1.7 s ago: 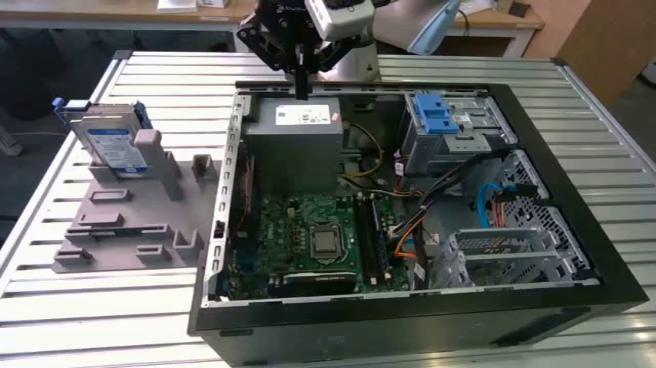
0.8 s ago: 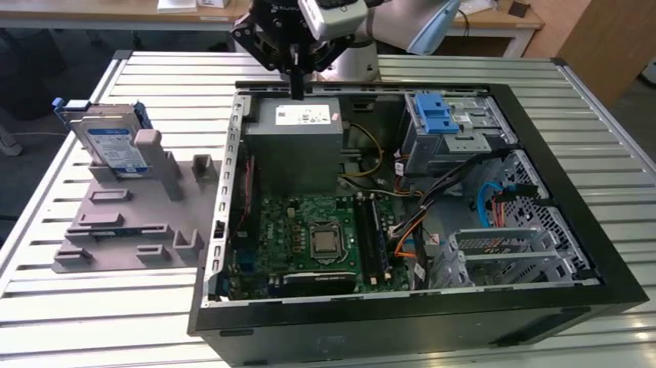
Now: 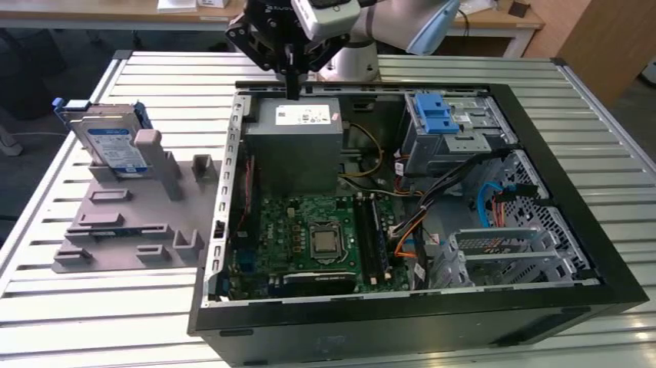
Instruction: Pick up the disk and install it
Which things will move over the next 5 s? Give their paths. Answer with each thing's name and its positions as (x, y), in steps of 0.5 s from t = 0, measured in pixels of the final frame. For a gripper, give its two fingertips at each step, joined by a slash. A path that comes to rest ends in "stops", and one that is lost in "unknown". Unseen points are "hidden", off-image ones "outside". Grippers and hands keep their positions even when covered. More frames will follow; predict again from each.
gripper: (296, 98)/(296, 98) (293, 98)/(292, 98) (290, 98)/(289, 98) (286, 98)/(286, 98) (283, 99)/(282, 99) (280, 99)/(279, 99) (277, 99)/(276, 99) (273, 99)/(273, 99) (270, 99)/(269, 99) (266, 99)/(266, 99) (262, 99)/(262, 99)

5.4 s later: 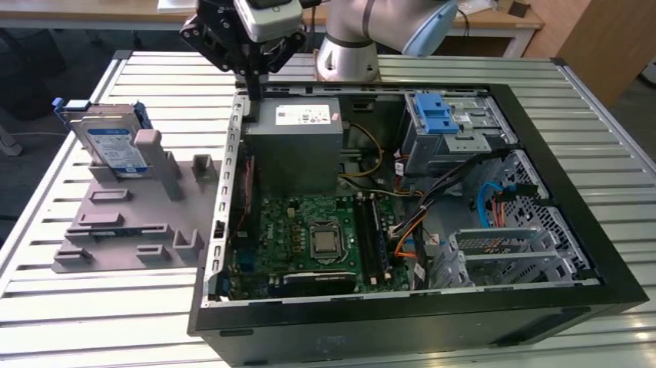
gripper: (260, 99)/(259, 99) (256, 100)/(255, 99) (252, 100)/(252, 100) (248, 100)/(248, 100) (245, 100)/(244, 100) (241, 100)/(240, 100) (237, 100)/(237, 100) (233, 100)/(233, 100) (229, 100)/(229, 100) (225, 100)/(225, 100) (221, 99)/(220, 99)

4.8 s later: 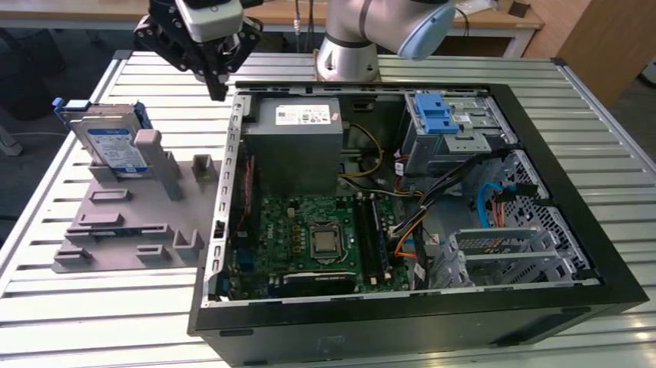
gripper: (223, 99)/(222, 99) (218, 99)/(218, 99) (214, 99)/(214, 99) (210, 99)/(209, 99) (205, 99)/(205, 99) (201, 99)/(200, 99) (197, 99)/(196, 99) (192, 99)/(192, 99) (188, 99)/(187, 99) (183, 99)/(183, 99) (179, 99)/(178, 99)

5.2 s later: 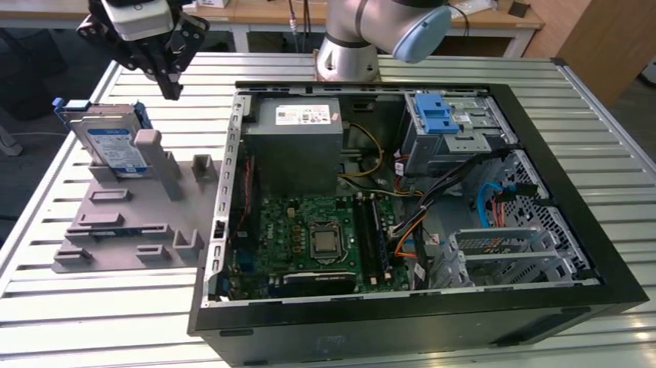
gripper: (177, 99)/(177, 99) (172, 99)/(172, 99) (168, 99)/(167, 99) (163, 99)/(163, 99) (159, 99)/(158, 99) (155, 98)/(154, 98) (151, 98)/(150, 98) (142, 96)/(142, 96) (132, 92)/(132, 92) (124, 90)/(124, 90) (118, 89)/(118, 89)

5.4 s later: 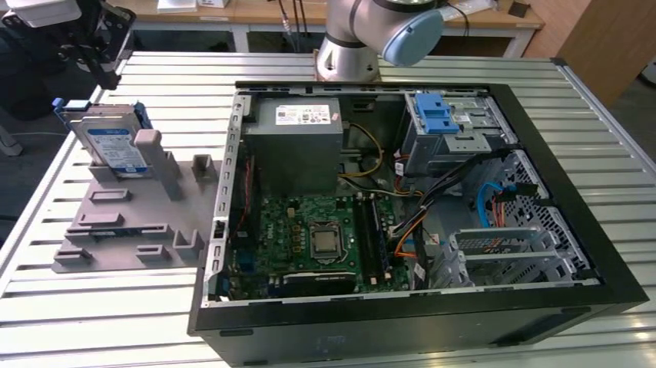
gripper: (115, 89)/(114, 89) (110, 89)/(109, 89) (105, 89)/(105, 89) (100, 89)/(100, 89) (95, 89)/(94, 89) (87, 88)/(86, 88) (76, 86)/(75, 86) (70, 86)/(70, 86) stops

